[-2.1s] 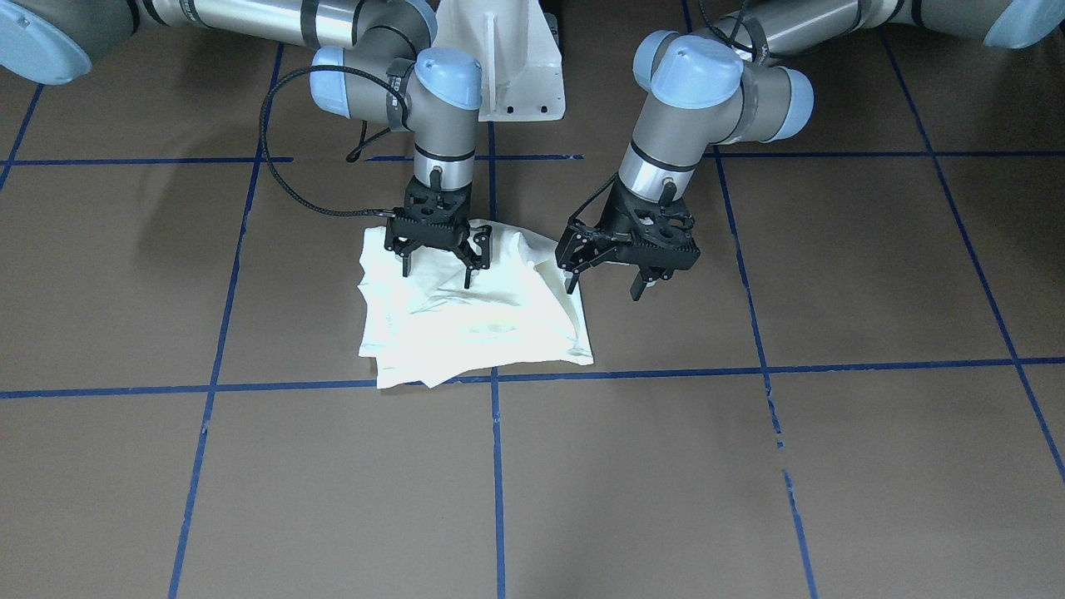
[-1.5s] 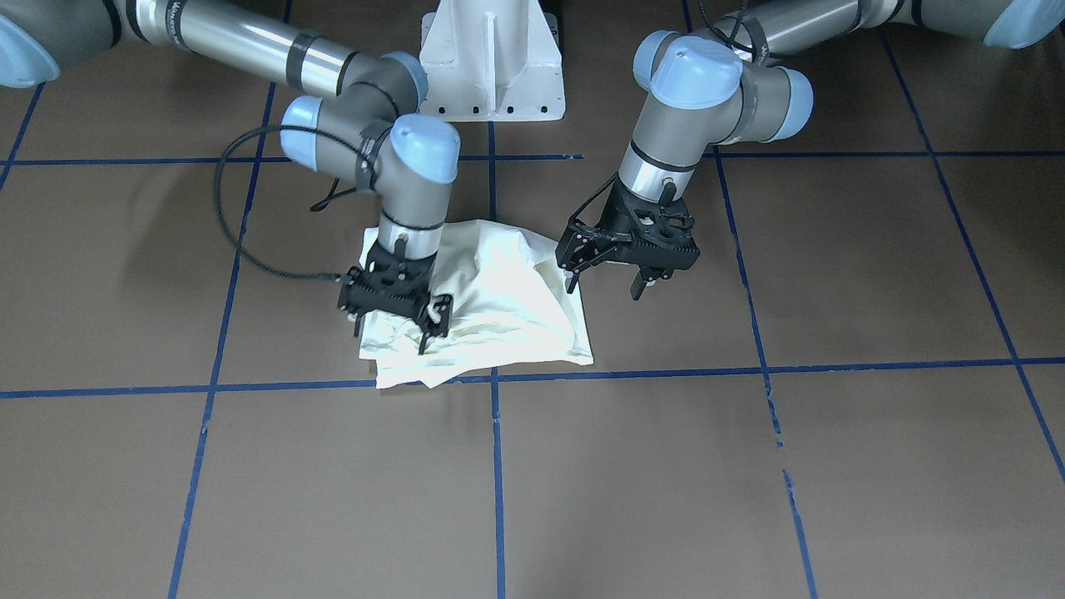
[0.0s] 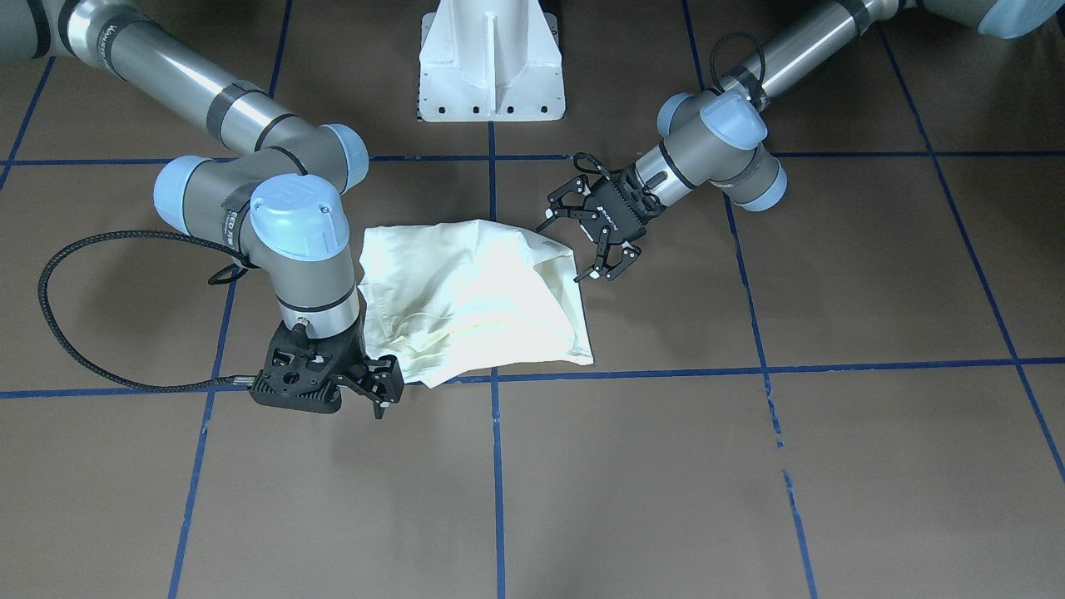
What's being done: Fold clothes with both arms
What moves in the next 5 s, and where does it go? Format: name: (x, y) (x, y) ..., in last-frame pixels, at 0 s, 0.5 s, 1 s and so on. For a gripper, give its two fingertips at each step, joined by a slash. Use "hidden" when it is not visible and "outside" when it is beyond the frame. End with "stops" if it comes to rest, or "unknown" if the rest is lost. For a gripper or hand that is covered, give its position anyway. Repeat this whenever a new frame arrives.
robot's left gripper: (572, 279)/(538, 233) (556, 270)/(527, 223) (536, 246)/(512, 196) (525, 219)/(506, 167) (537, 204)/(521, 151) (569, 190)/(552, 137) (549, 199)/(524, 155) (540, 208)/(513, 175) (539, 215)/(512, 186) (535, 211)/(508, 181) (526, 179)/(487, 149)
robot's right gripper: (379, 413)/(313, 404) (372, 409)/(306, 400) (368, 408)/(302, 399) (366, 408)/(300, 399) (365, 408)/(299, 399) (366, 408)/(300, 399) (367, 406)/(301, 397) (364, 401)/(297, 393) (360, 399)/(294, 391) (363, 395)/(297, 388) (336, 375)/(267, 374)

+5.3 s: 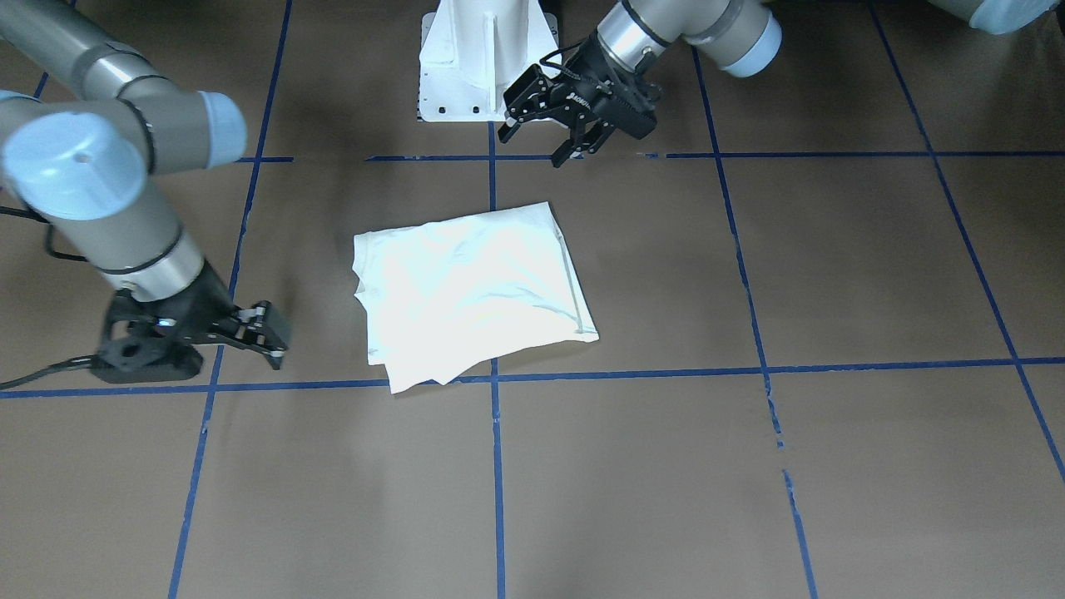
robot's left gripper: (553, 164)/(503, 141) (652, 180)/(591, 160) (832, 218)/(762, 194) outside/(1002, 216) outside outside outside stops
robot's right gripper: (278, 364)/(204, 368) (108, 347)/(21, 361) outside outside outside outside stops

